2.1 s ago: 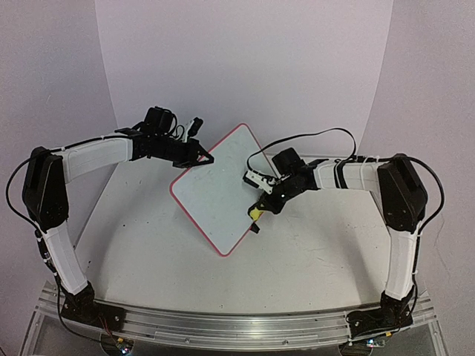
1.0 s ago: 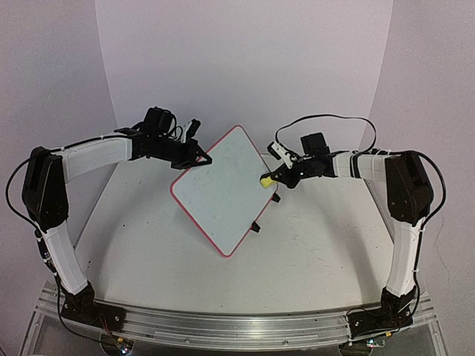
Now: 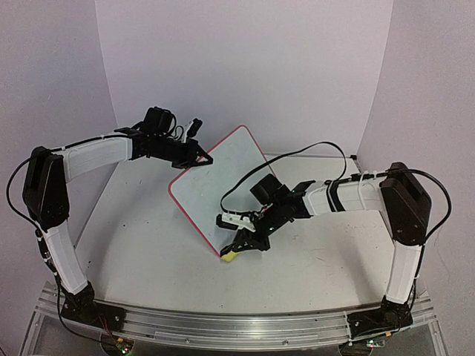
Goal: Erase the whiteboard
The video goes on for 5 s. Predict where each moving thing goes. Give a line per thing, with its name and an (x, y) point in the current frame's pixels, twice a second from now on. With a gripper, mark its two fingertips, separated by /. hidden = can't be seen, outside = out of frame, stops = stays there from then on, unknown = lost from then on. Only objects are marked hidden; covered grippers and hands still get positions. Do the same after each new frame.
yellow and black eraser: (230, 254) (235, 239) (241, 227) (254, 204) (271, 186) (276, 179) (254, 184) (250, 209) (269, 194) (269, 192) (223, 222)
right gripper: (234, 251)/(228, 248) (239, 236)/(234, 232) (245, 225)/(239, 220) (258, 202)/(254, 198) (275, 186)/(271, 181) (280, 179)/(275, 174) (259, 183)/(254, 178) (254, 207)/(250, 204) (273, 193)/(268, 189) (273, 191)/(268, 187) (227, 220)/(222, 216)

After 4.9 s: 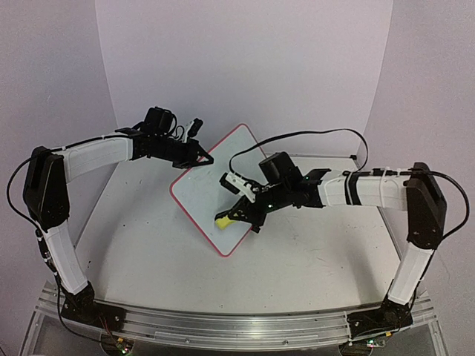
yellow and black eraser: (224, 220) (215, 233) (226, 220) (211, 187) (191, 181) (181, 185) (186, 192) (195, 188) (219, 172) (247, 165) (277, 162)
left gripper: (214, 161)/(209, 162) (214, 161)/(209, 162) (213, 160)/(208, 162) (214, 161)/(208, 162) (213, 162)/(208, 163) (212, 163)/(207, 164) (212, 164)/(207, 165) (212, 164)/(207, 165) (212, 164)/(207, 165) (215, 168)/(209, 169) (219, 174)/(213, 175)
right gripper: (229, 218)/(223, 214) (219, 231)/(214, 227) (231, 219)/(225, 214) (216, 187)/(211, 182) (197, 180)/(192, 176) (186, 183)/(181, 179) (191, 190)/(186, 186) (200, 185)/(195, 182) (224, 171)/(219, 167) (252, 164)/(247, 160) (283, 162)/(277, 156)

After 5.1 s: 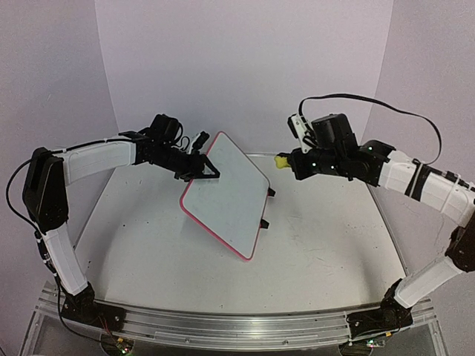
red-framed whiteboard: (227, 194) (227, 195) (227, 195) (227, 195) (227, 195) (227, 195) (227, 195) (226, 192) (232, 187) (237, 181) (242, 175)
yellow and black eraser: (284, 161) (306, 206) (310, 233) (308, 241) (317, 239) (321, 237) stops
left gripper: (220, 175)/(214, 176) (217, 162)/(204, 163) (195, 152)/(186, 154) (188, 169)/(180, 169) (186, 169)/(179, 169) (184, 168)/(176, 168) (181, 165)/(173, 167) (177, 163)/(169, 165) stops
right gripper: (289, 161)/(284, 156) (310, 207)/(306, 201) (312, 234)/(309, 228) (308, 244)/(305, 235) (307, 242)/(307, 225) (293, 231)/(292, 216) (265, 229)/(262, 222) (260, 228)/(258, 220) (254, 228)/(252, 221) (247, 225)/(249, 220) (241, 222)/(245, 219)

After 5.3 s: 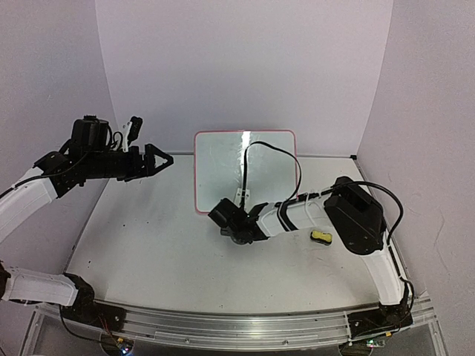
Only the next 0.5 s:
left gripper: (174, 160)/(165, 162) (167, 181)/(161, 182)
right gripper: (237, 220)/(243, 219) (261, 234)/(282, 220)

